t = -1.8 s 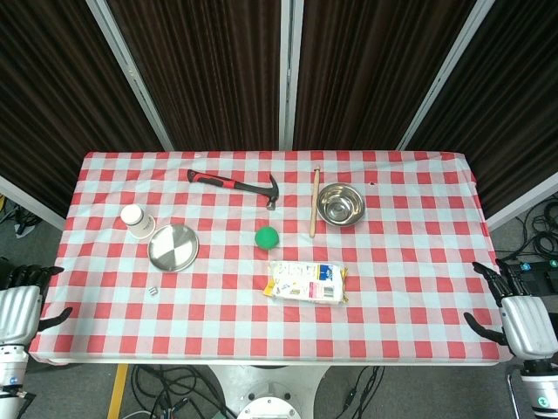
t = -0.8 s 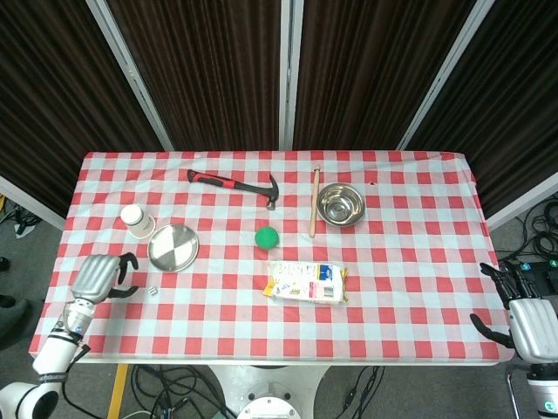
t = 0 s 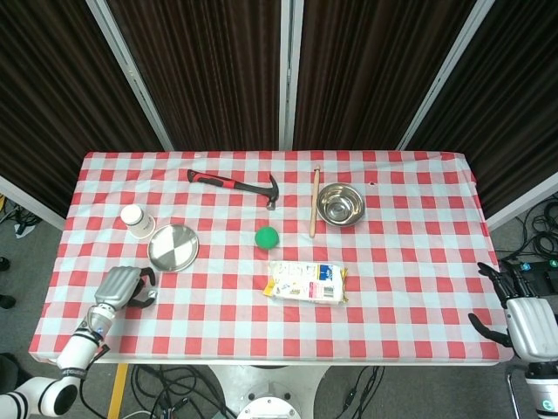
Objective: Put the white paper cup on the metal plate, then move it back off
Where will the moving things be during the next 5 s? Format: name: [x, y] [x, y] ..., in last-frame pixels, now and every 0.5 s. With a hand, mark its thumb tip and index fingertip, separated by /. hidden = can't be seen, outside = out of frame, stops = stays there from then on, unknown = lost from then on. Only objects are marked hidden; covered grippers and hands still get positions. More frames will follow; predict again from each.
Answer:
white paper cup: [138, 222] [138, 222] [138, 222] [138, 222] [138, 222] [138, 222] [138, 222] [140, 219] [159, 233] [171, 244] [170, 245]
small white die: [152, 293] [152, 295] [157, 272] [167, 256] [173, 252] [173, 252] [173, 252] [173, 252] hidden hidden hidden
left robot hand: [153, 299]/[153, 284] [153, 301]/[154, 289] [159, 277]/[159, 266] [166, 261]/[163, 243] [136, 251]/[129, 228] [122, 237]/[111, 213] [134, 227]/[123, 204] [140, 223]/[131, 201] [158, 239]/[153, 215] [170, 253]/[168, 228] [171, 255]/[168, 231]
right robot hand: [469, 314]/[478, 263] [470, 314]/[479, 263] [471, 315]/[480, 263] [474, 316]/[484, 265] stops

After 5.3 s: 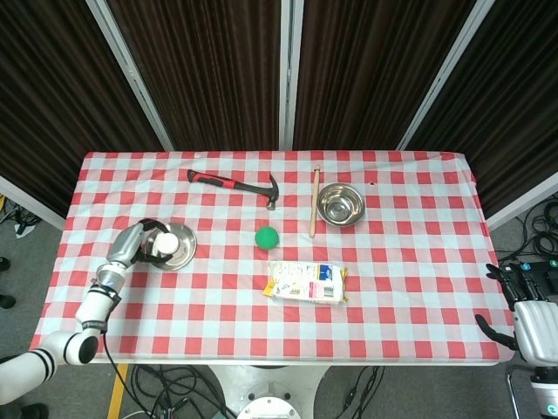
white paper cup: [168, 244] [160, 236] [167, 244] [161, 241] [168, 249] [165, 248] [166, 250] [162, 247] [163, 249] [154, 233] [149, 216]
left robot hand: [172, 256]/[167, 232] [159, 243]/[152, 219] [167, 253]/[163, 230] [161, 248]/[155, 225] [167, 255]/[163, 232] [164, 254]/[160, 231] [168, 259]/[164, 236] [163, 255]/[158, 232] [165, 259]/[160, 235] [155, 242]/[149, 218] [149, 222]/[140, 193]

